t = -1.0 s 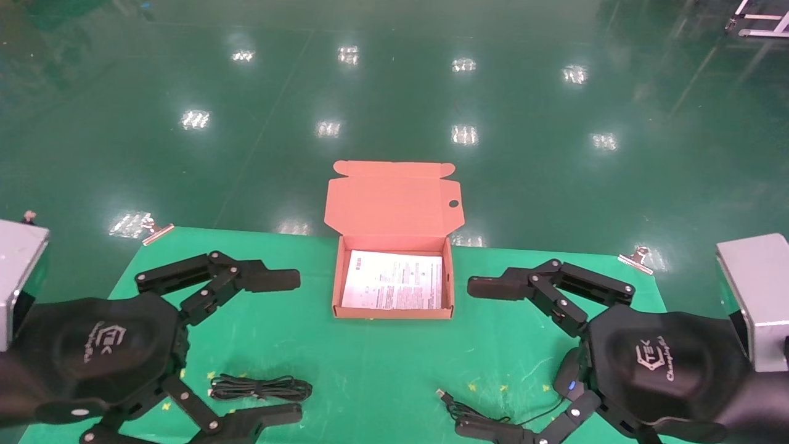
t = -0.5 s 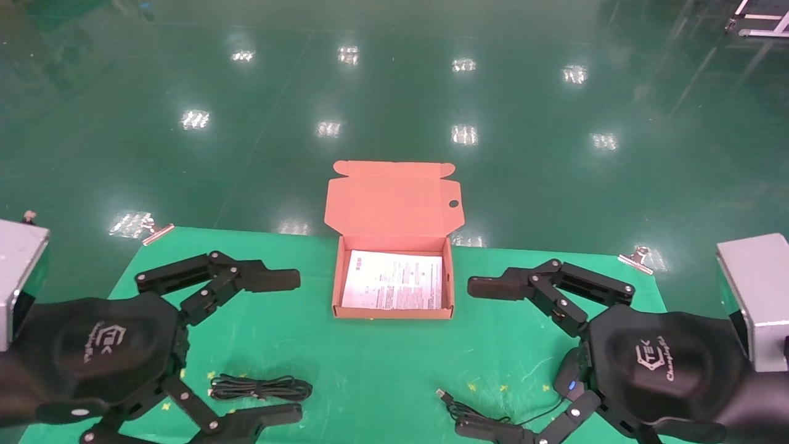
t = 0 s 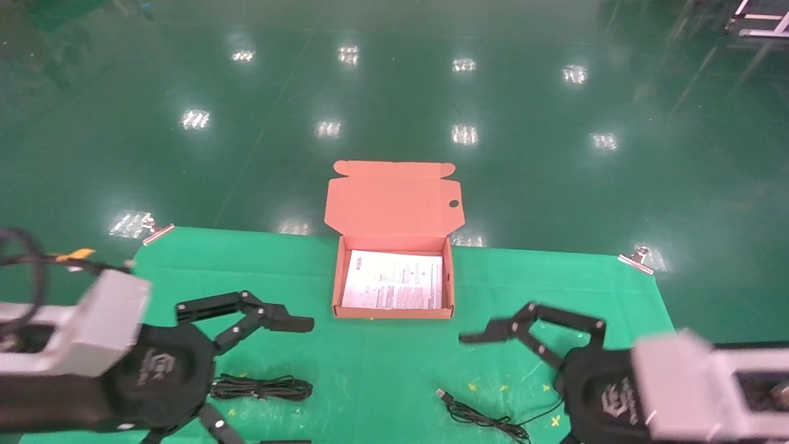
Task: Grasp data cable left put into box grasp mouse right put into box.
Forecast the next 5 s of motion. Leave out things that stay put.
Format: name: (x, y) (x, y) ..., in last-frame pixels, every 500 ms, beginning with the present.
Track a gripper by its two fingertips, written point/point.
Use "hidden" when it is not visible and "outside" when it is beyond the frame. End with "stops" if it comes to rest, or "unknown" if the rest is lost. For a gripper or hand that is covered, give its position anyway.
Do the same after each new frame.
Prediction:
black bundled data cable: (260, 388) (260, 388) (260, 388) (260, 388) (260, 388) (260, 388) (261, 388) (261, 387) (257, 362) (252, 238) (286, 135)
black wired mouse: (573, 372) (573, 372) (573, 372) (573, 372) (573, 372) (573, 372) (573, 372) (573, 372) (572, 360) (536, 280) (413, 157)
robot's left gripper: (300, 433)/(305, 333) outside/(303, 372) (260, 421)/(276, 365) (265, 417)/(271, 368) (262, 415)/(262, 368) (256, 410)/(256, 365) (260, 407)/(259, 373) (262, 399)/(262, 383) (256, 381)/(256, 375) (246, 268)/(246, 263) (279, 154)/(278, 149)
robot's right gripper: outside/(474, 345) outside/(492, 384) (535, 437)/(509, 382) (501, 438)/(487, 385) (494, 442)/(483, 391) (496, 436)/(487, 387) (492, 432)/(485, 394) (488, 423)/(485, 405) (490, 391)/(490, 385) (513, 237)/(514, 232) (432, 102)/(433, 97)

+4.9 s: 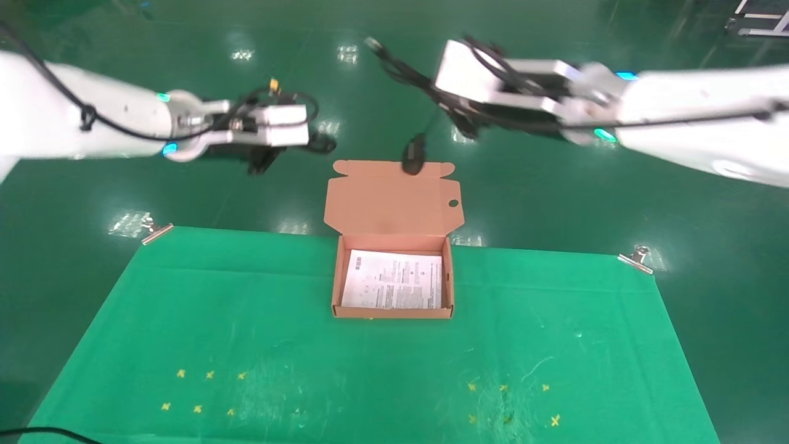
black bundled data cable: (284, 141) (297, 111) (256, 143) (230, 152) (215, 157) (217, 158) (240, 169) (327, 195) (378, 238) (396, 265) (397, 274)
black wired mouse: (414, 154) (408, 169) (391, 184) (373, 246) (365, 285) (370, 289) stops
robot's left gripper: (273, 172)/(273, 167) (287, 120)/(286, 115) (250, 143)/(250, 138) (207, 159)/(206, 154) (204, 160)/(203, 155) (205, 161)/(204, 156) (245, 172)/(245, 167) (329, 196)/(329, 192) (377, 242)/(377, 237) (392, 267)/(392, 262) (385, 225)/(385, 214)
robot's right gripper: (450, 121)/(451, 116) (393, 75)/(395, 69) (379, 102)/(380, 97) (361, 192)/(361, 188) (382, 249)/(382, 245) (379, 261)/(379, 257) (394, 255)/(395, 243) (467, 223)/(475, 194) (526, 223)/(541, 179) (539, 227)/(556, 178) (544, 203)/(561, 151)

